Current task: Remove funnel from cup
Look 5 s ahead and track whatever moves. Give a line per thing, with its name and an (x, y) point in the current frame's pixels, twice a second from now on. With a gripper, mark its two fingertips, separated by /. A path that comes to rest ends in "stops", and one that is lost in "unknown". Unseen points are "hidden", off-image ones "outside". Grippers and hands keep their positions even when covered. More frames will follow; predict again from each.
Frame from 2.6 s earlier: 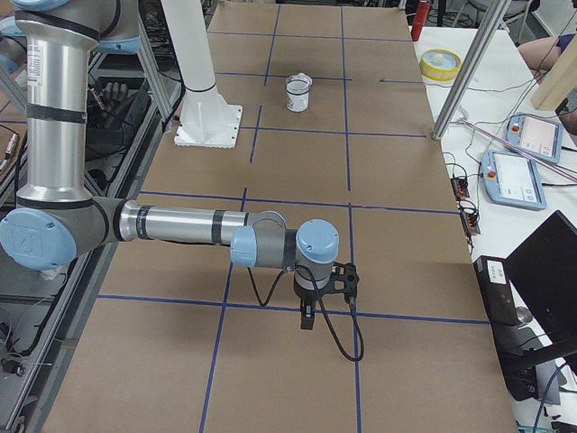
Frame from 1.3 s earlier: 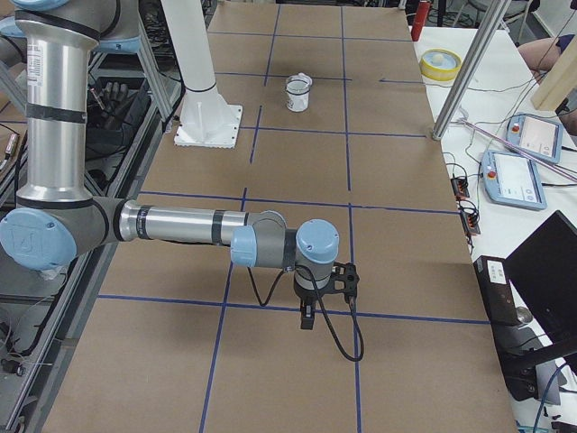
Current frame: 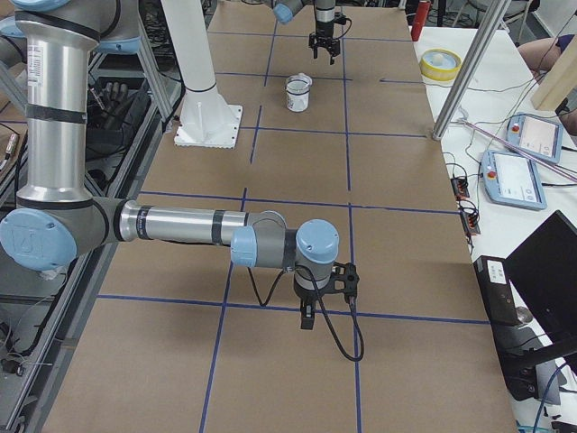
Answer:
clear glass funnel: (298, 87) (298, 87) (298, 87) (298, 87) (298, 87) (300, 82) (303, 74) (307, 67) (334, 73) (361, 80) (369, 85)
robot's left gripper: (315, 62)/(330, 68) (304, 76)/(318, 81) (302, 83)/(315, 88) (303, 88)/(313, 92) (302, 90)/(310, 94) (304, 91)/(306, 92) (304, 86)/(304, 87) (324, 67)/(325, 67) (355, 65)/(356, 65) (376, 78)/(376, 77) (376, 83)/(376, 83)

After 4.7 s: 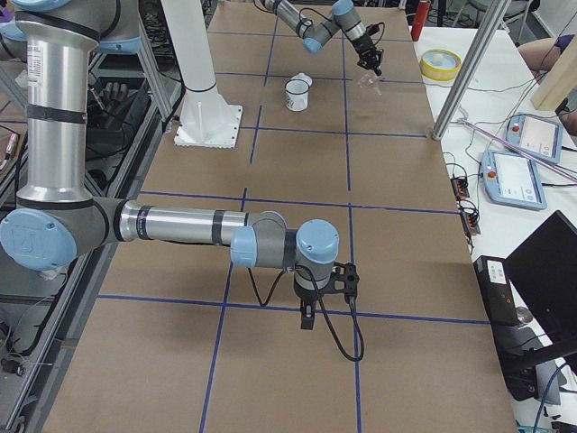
clear glass funnel: (370, 82) (368, 87) (367, 91) stops
robot's left gripper: (378, 79)/(379, 79) (375, 84)/(376, 84) (372, 86)/(373, 86) (366, 90)/(372, 86) (349, 86)/(362, 81) (326, 71)/(337, 74) (309, 70)/(320, 75) (299, 75)/(309, 80) stops

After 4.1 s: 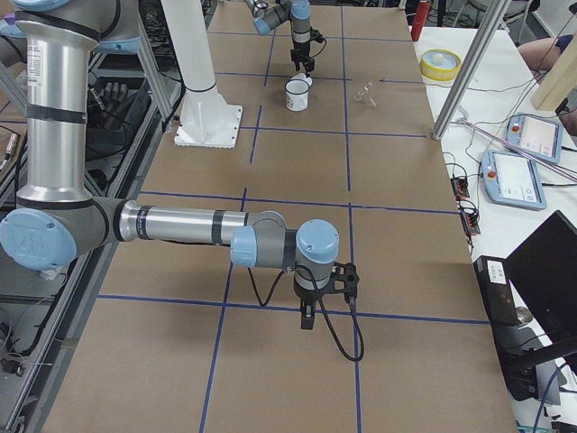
robot's left gripper: (297, 74)/(306, 80) (298, 76)/(306, 82) (298, 77)/(306, 82) (300, 78)/(304, 81) (301, 72)/(305, 75) (302, 61)/(307, 64) (302, 65)/(307, 67) (299, 73)/(304, 76) (296, 74)/(301, 78) stops

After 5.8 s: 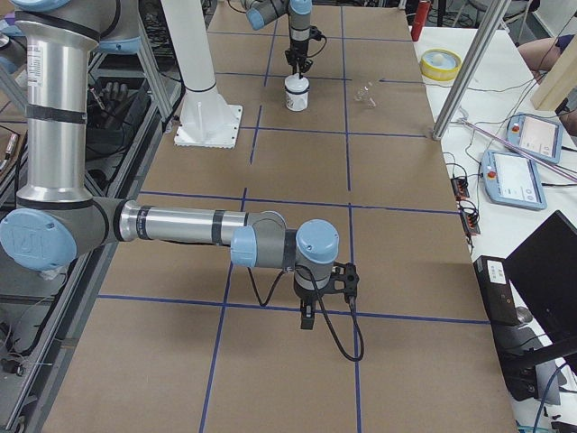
robot's left gripper: (294, 78)/(300, 81) (294, 79)/(299, 82) (294, 80)/(299, 83) (294, 79)/(300, 83) (291, 74)/(305, 82) (306, 59)/(316, 69) (323, 33)/(327, 42) (338, 2)/(338, 10) outside outside outside

